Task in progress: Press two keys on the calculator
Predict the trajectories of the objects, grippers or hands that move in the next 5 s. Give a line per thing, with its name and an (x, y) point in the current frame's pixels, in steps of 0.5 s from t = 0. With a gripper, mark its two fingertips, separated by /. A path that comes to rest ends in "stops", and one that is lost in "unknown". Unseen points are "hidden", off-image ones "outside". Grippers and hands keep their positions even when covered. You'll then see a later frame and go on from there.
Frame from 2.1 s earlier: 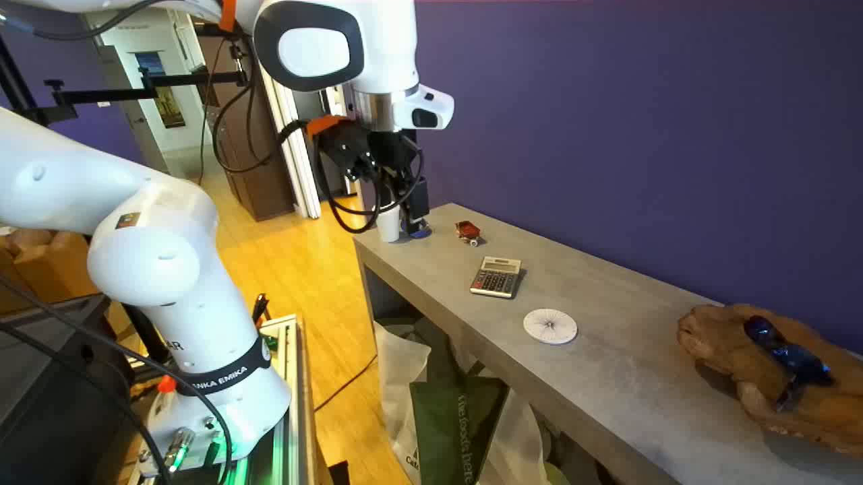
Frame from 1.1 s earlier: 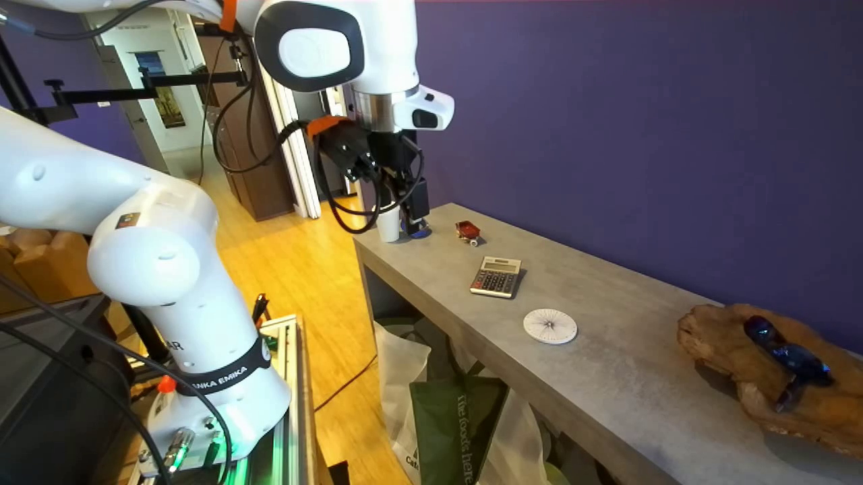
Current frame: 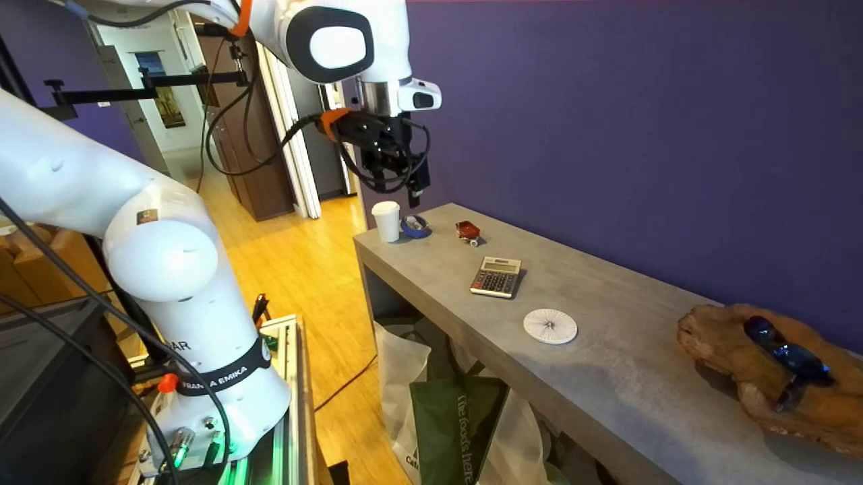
gripper: (416, 206)/(385, 193) (443, 210)/(412, 199) (472, 226)/(441, 216) (490, 243)/(472, 237) (494, 253)/(493, 253) (497, 257)/(497, 257) (495, 260)/(495, 259) (500, 268)/(500, 268) (509, 276)/(509, 276) stops

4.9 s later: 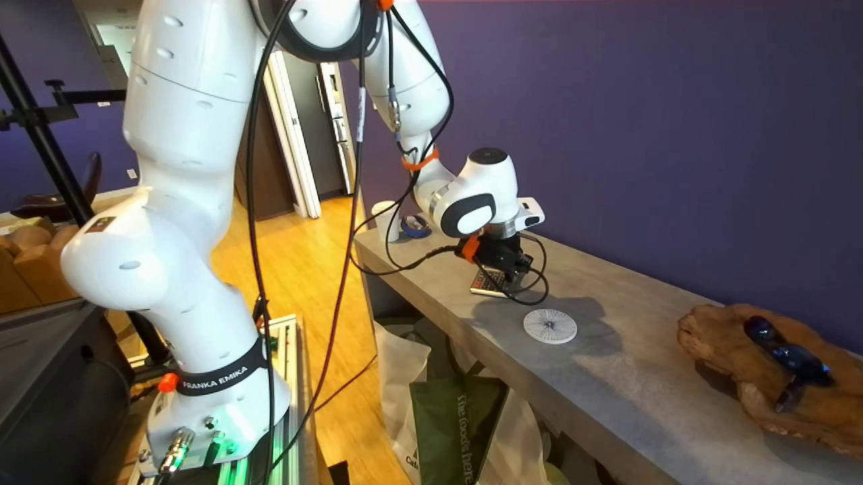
gripper: (510, 279)/(510, 279) (510, 279)/(510, 279) (511, 270)/(511, 269) (509, 265)/(509, 265) (506, 268)/(506, 268) (505, 272)/(505, 272) (504, 277)/(503, 277) (504, 278)/(503, 278) (504, 278)/(504, 278) (505, 277)/(504, 277) (512, 259)/(512, 259)

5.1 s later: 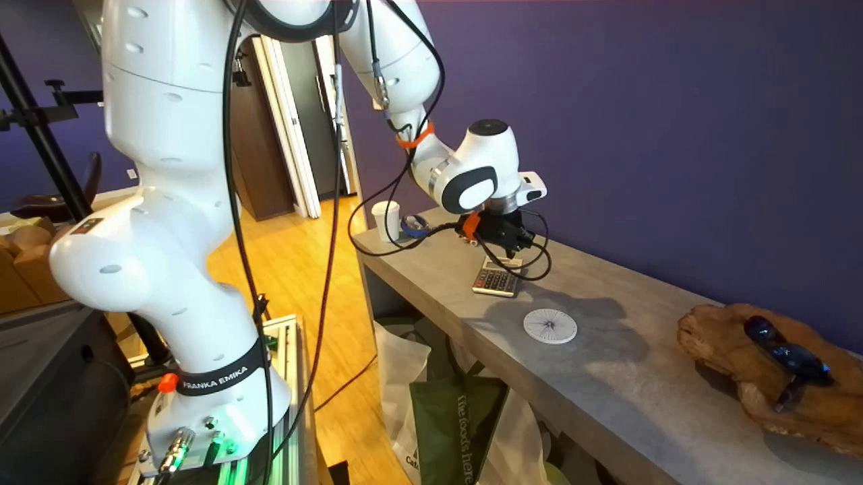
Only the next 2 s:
gripper: (512, 257)/(511, 257) (501, 237)/(489, 233) (485, 220)/(456, 208) (468, 198)/(432, 182) (458, 189)/(420, 174)

